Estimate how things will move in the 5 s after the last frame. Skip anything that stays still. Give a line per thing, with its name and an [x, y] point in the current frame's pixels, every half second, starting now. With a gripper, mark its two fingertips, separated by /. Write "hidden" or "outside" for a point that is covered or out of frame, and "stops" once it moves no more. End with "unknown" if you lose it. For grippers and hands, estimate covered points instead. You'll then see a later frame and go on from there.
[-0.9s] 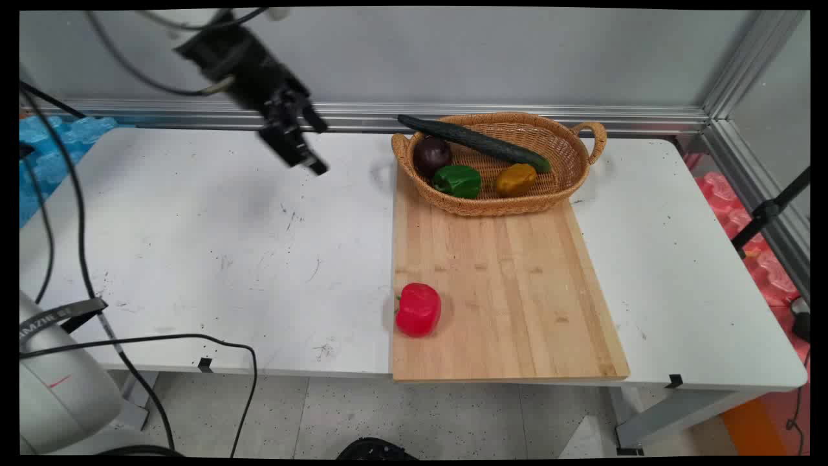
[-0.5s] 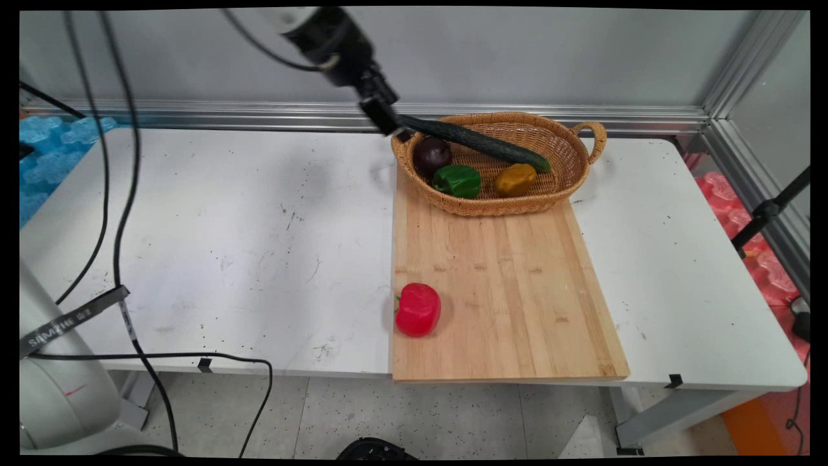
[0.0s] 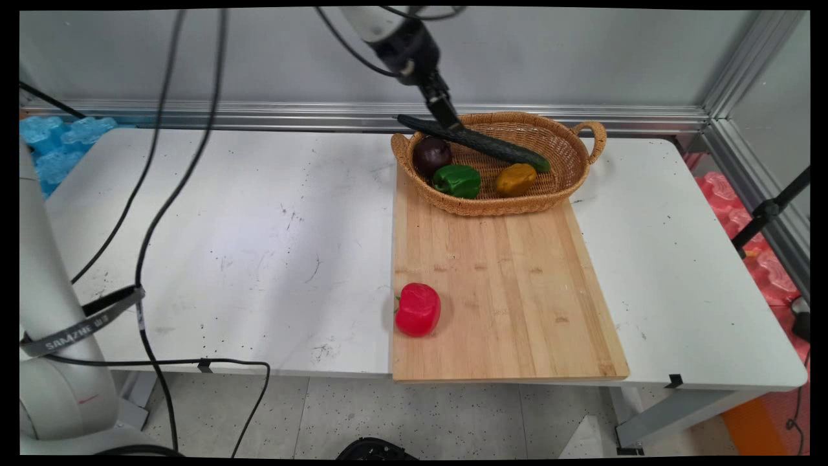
dark green cucumber: [477, 141] [477, 141] [477, 141] [478, 141] [480, 135] [485, 116] [491, 112] [493, 141] [490, 180] [493, 216] [494, 242]
black robot gripper: [457, 131]/[448, 109] [481, 143]/[476, 122] [485, 155]/[483, 133] [487, 162]/[485, 142] [488, 149]/[489, 136] [493, 132]/[496, 119] [500, 130]/[504, 116] [504, 158]/[508, 143] [504, 196]/[508, 181] [507, 234]/[511, 219] [508, 258]/[511, 243]

